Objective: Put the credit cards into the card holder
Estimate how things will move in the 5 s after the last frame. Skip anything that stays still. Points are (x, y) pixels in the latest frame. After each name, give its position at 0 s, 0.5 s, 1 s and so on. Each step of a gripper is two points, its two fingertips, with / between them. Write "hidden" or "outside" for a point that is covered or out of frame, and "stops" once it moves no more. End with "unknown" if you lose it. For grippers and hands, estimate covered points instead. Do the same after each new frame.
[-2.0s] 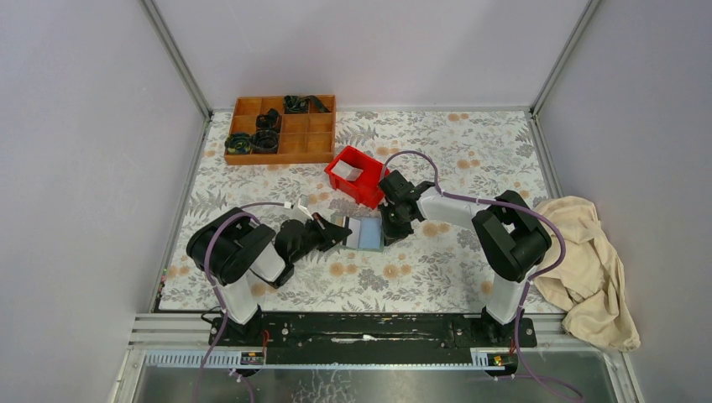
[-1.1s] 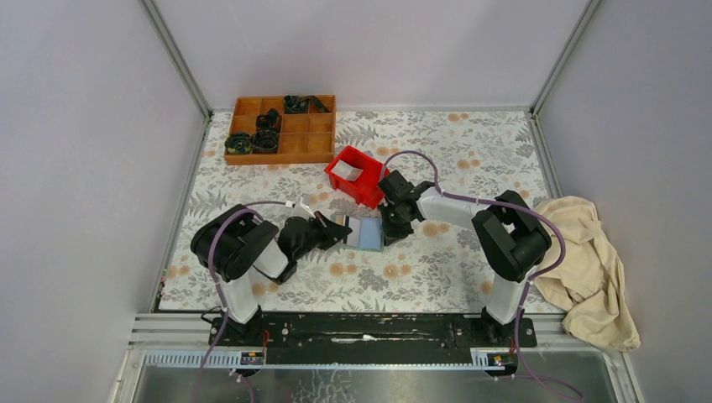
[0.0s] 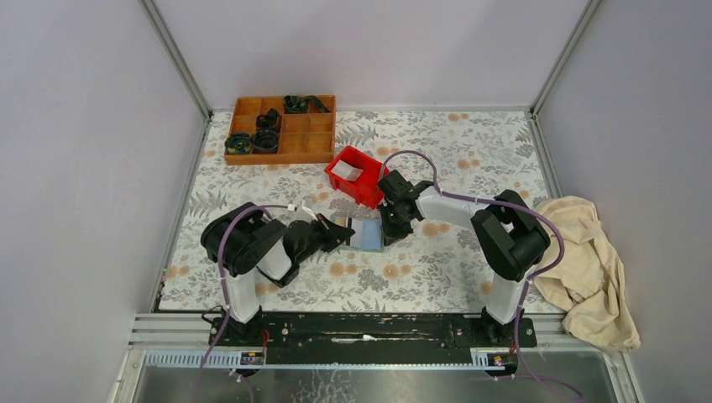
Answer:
green card holder with blue sleeves: (357, 234) (357, 234) (357, 234) (356, 234) (346, 235) (343, 235) (340, 237) stops
robot's left gripper: (353, 229)/(353, 229) (356, 229)/(356, 229) (364, 230)/(365, 230) (359, 233)/(370, 229) (344, 235)/(361, 231) (341, 235)/(360, 232) (339, 237)/(359, 233) (338, 240)/(356, 237) (340, 241)/(358, 237) (338, 240)/(356, 235) (330, 240)/(350, 234)
robot's right gripper: (386, 243)/(386, 243) (386, 244)/(386, 244) (386, 243)/(386, 243) (386, 243)/(386, 243) (382, 239)/(382, 239) (379, 238)/(379, 238) (373, 245)/(373, 245) (365, 245)/(365, 245) stops

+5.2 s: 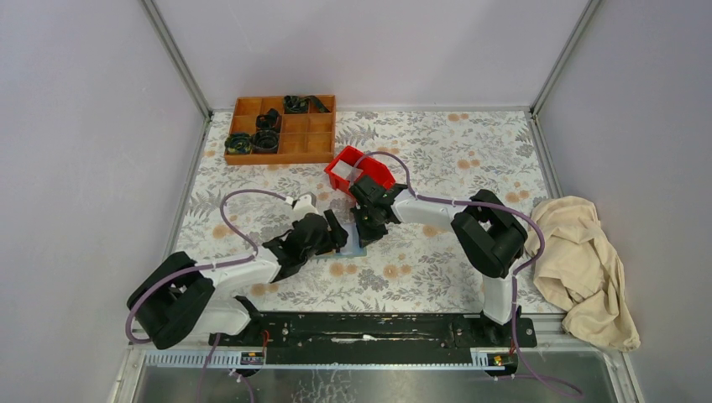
robot's left gripper: (327, 239)/(346, 233) (330, 237)/(330, 237) (334, 240)/(334, 240) (339, 240)/(339, 240) (339, 238)/(339, 238) (333, 224)/(343, 222) (319, 208)/(332, 202) (327, 197)/(339, 189) (329, 195)/(341, 186) (327, 193)/(338, 184) (326, 190)/(338, 181)
robot's right gripper: (362, 245)/(362, 245) (362, 246)/(362, 246) (362, 246)/(362, 246) (362, 246)/(362, 246) (364, 245)/(372, 243) (353, 218)/(367, 212) (348, 160)/(361, 156) (341, 164)/(353, 160) stops

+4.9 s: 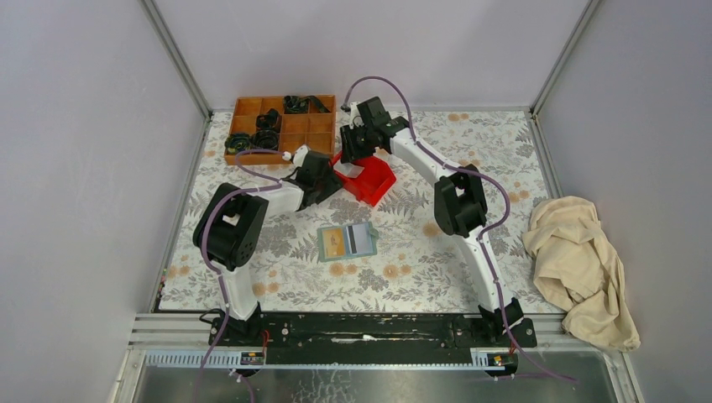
black card: hidden hidden hidden (367, 165) (369, 196) (366, 222) (362, 228) (358, 229) (356, 230) (347, 228) (328, 224)
robot's left gripper: (327, 191)/(338, 182) (325, 189)/(337, 180) (324, 184)/(335, 175) (323, 174)/(337, 165) (345, 181)/(357, 178) (354, 206)/(361, 206) (356, 213)/(361, 214) (358, 224)/(359, 224) (358, 227)/(358, 227) (348, 224)/(348, 224) (327, 223)/(327, 223)
robot's right gripper: (341, 162)/(349, 159) (344, 160)/(347, 158) (355, 154)/(356, 154) (368, 151)/(368, 151) (374, 190)/(374, 190) (371, 209)/(371, 209) (369, 212)/(369, 212) (365, 212)/(365, 212) (363, 213)/(369, 213) (366, 207)/(376, 206) (360, 233)/(364, 232)

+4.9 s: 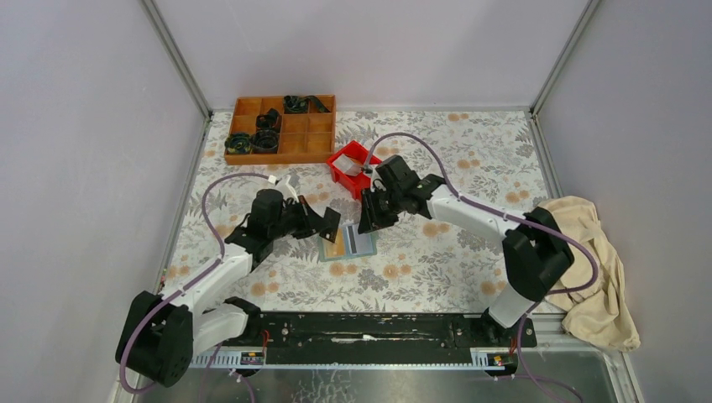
white card with black stripe: (358, 238) (358, 238) (358, 238) (358, 238) (357, 238) (354, 238) (350, 238) (347, 238) stops
black card: (329, 224) (319, 228) (318, 231) (316, 235) (315, 239) stops
robot's left gripper: (330, 223)/(330, 223) (320, 227)/(320, 227) (317, 228)/(317, 228) (316, 233)/(316, 233) (315, 239)/(315, 239) stops
robot's right gripper: (359, 231)/(364, 230) (364, 236)/(367, 235) (368, 238)/(371, 238) (367, 240)/(370, 239) (365, 241)/(368, 240) (361, 242)/(365, 242) (355, 243)/(359, 243) (353, 241)/(356, 241) (346, 231)/(351, 231) (341, 229)/(346, 229) (336, 233)/(342, 233)

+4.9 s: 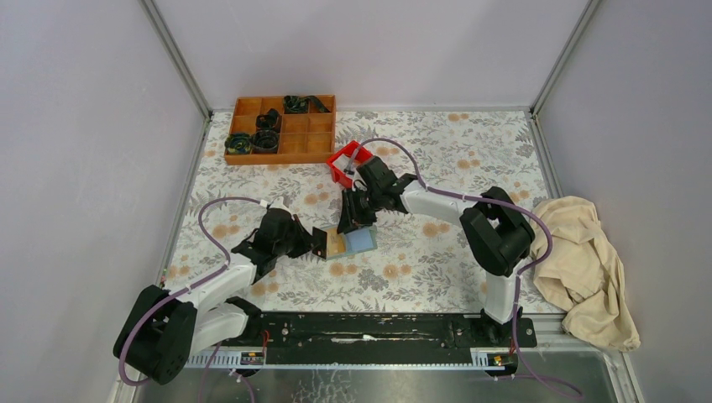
black card: (319, 243) (317, 242) (313, 238) (317, 229) (339, 233) (338, 241) stops
robot's left gripper: (319, 242)/(319, 242) (319, 242)/(319, 242) (311, 237)/(311, 237) (318, 227)/(318, 227) (340, 232)/(340, 232) (339, 242)/(339, 242) stops
robot's right gripper: (338, 231)/(343, 231) (328, 235)/(334, 234) (329, 237)/(335, 237) (345, 237)/(351, 236) (368, 232)/(373, 231) (373, 234)/(378, 233) stops

